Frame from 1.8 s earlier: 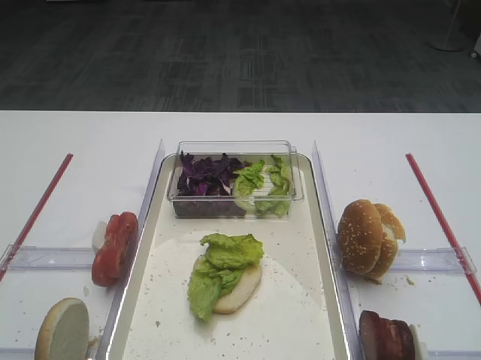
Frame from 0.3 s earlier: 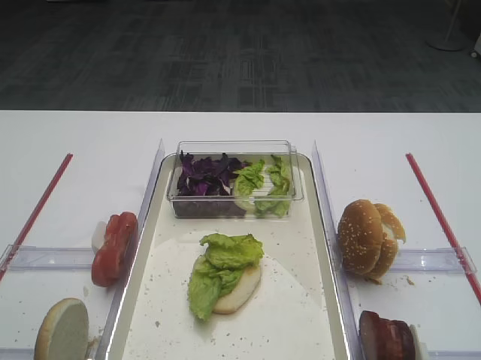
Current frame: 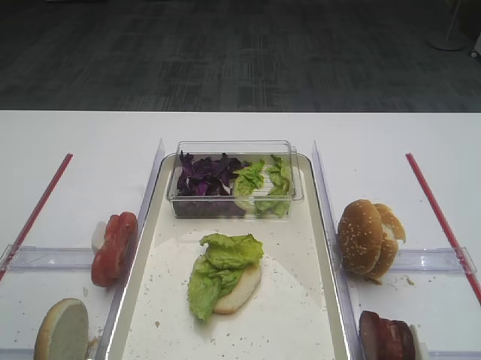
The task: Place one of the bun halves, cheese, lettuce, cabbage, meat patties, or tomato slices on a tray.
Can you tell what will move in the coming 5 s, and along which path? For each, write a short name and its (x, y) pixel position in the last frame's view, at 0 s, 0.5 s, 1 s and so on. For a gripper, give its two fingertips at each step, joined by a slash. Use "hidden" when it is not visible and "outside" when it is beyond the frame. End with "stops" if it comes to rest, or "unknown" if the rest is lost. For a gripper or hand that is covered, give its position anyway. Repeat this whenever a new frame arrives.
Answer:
robot's left gripper: outside (16, 180)/(55, 175) (36, 208)/(68, 204) (39, 212)/(72, 211) (82, 226)/(114, 228) (112, 237)/(143, 242) (115, 236)/(146, 239) (117, 243)/(145, 247) (120, 245)/(141, 248) (116, 243)/(124, 244) (117, 243)/(119, 243)

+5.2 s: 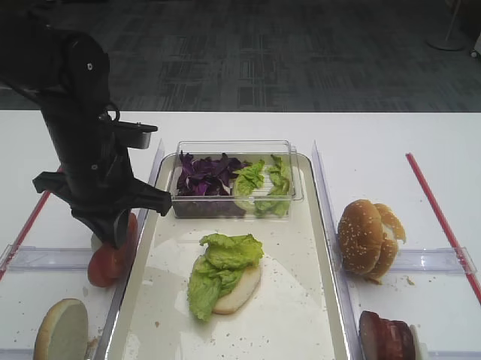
red tomato slice: (118, 245) (120, 221) (138, 188) (177, 190) (227, 180) (246, 178) (247, 219) (234, 234) (224, 260) (232, 254) (232, 258)
robot's left gripper: (117, 243)/(118, 243) (116, 219)/(117, 219) (129, 184)/(129, 185) (180, 189)/(180, 189) (225, 176)/(226, 176) (243, 167)/(244, 167) (243, 215)/(244, 214) (231, 231)/(231, 231) (219, 257)/(220, 257) (228, 251)/(228, 250) (228, 255)/(228, 254)

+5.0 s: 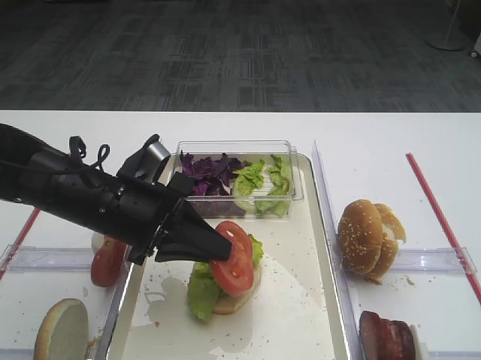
red tomato slice: (232, 258) (232, 269) (231, 268) (230, 264) (229, 259) (227, 261) (225, 264) stops
robot's left gripper: (228, 255)/(228, 254) (228, 267)/(228, 267) (227, 266)/(228, 265) (228, 256)/(228, 256) (225, 256)/(225, 255) (226, 258)/(228, 256) (219, 264)/(234, 250) (220, 267)/(238, 249) (217, 274)/(235, 258) (205, 254)/(223, 236) (208, 236)/(225, 219)

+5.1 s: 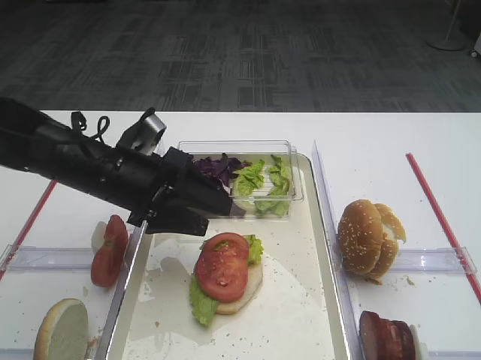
robot's left gripper: (210, 228)/(227, 212) (214, 212)/(231, 193) (200, 185)/(221, 170) (166, 147)/(192, 138) (112, 153)/(142, 152) (88, 153)/(120, 156) (64, 148)/(97, 154) (2, 144)/(35, 147) (4, 146)/(34, 145) (20, 146)/(49, 147) (1, 130)/(33, 132)

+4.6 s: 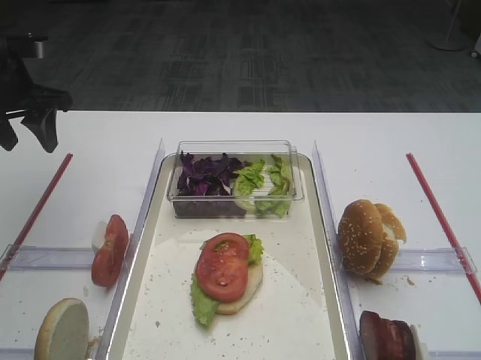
robot's left gripper: (18, 146)/(48, 147) outside/(27, 138) outside outside outside outside outside outside outside stops

